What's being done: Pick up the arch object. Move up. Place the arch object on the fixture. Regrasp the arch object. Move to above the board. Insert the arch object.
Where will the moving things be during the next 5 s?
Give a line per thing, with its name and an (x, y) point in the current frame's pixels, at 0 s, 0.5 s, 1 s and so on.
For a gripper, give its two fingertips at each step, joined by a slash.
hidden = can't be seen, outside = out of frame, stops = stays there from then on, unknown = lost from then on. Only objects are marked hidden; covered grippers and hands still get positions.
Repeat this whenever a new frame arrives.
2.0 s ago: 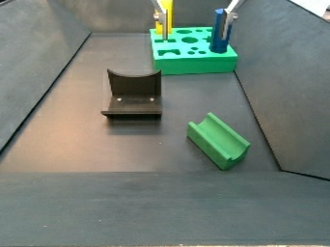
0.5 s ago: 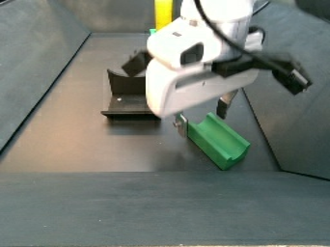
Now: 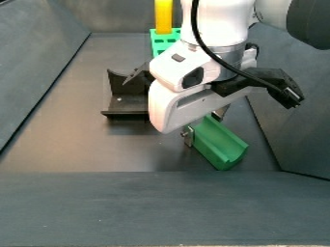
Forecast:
green arch block: (217, 141) (215, 140) (216, 138) (219, 128) (225, 109) (225, 85) (216, 58) (187, 42) (158, 37) (137, 35) (129, 32)
gripper: (191, 141)/(210, 130) (193, 137)/(207, 130) (193, 137)/(207, 130) (195, 125)/(210, 117) (196, 107)/(212, 100) (200, 82)/(218, 76) (197, 54)/(217, 49) (167, 37)/(187, 37) (147, 35)/(168, 36) (131, 32)/(152, 33) (122, 25)/(142, 27)

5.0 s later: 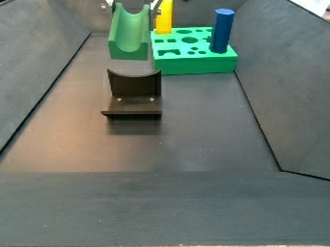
green arch block: (129, 32) (132, 33) (135, 50) (135, 75) (133, 88) stops
gripper: (122, 25)/(142, 27) (122, 22)/(142, 23) (124, 34)/(144, 34) (126, 66)/(143, 65) (125, 76)/(141, 75) (114, 76)/(151, 75) (109, 51)/(149, 51) (105, 25)/(148, 24) (109, 7)/(151, 4) (108, 9)/(150, 5) (108, 12)/(151, 6)

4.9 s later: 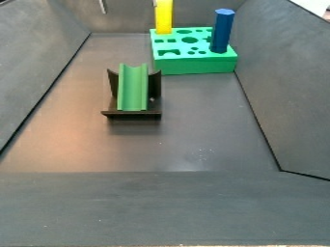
green arch block: (133, 88) (133, 88) (133, 88) (133, 88) (133, 88) (133, 88) (133, 88) (133, 88) (127, 76) (113, 48) (97, 13)
gripper: (108, 11)/(151, 6) (108, 11)/(152, 6) (108, 8)/(154, 6) (107, 6)/(154, 4) (112, 28)/(156, 24) (116, 59)/(157, 55) (118, 81)/(156, 78) (117, 84)/(154, 81) (122, 74)/(139, 73) (106, 44)/(126, 43) (89, 8)/(112, 7)

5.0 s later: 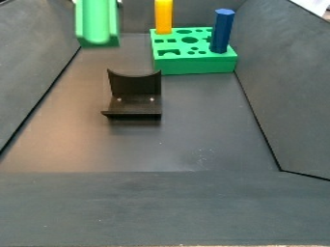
green arch block: (97, 13) (84, 2) hidden hidden hidden hidden hidden hidden (175, 23) (172, 33) (169, 34)
gripper: (89, 8)/(112, 7) outside outside outside outside outside outside outside (166, 19)/(180, 19) (163, 29)/(177, 28) (159, 29)/(173, 28)

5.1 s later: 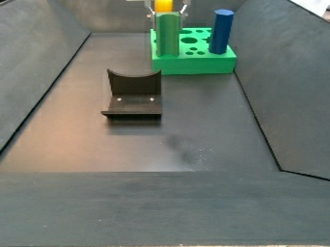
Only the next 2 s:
green arch block: (168, 34) (170, 34) (166, 34) (168, 38) (170, 41)
gripper: (160, 29)/(174, 28) (162, 28)/(176, 28) (158, 28)/(172, 28) (159, 29)/(173, 28) (162, 40)/(175, 39)

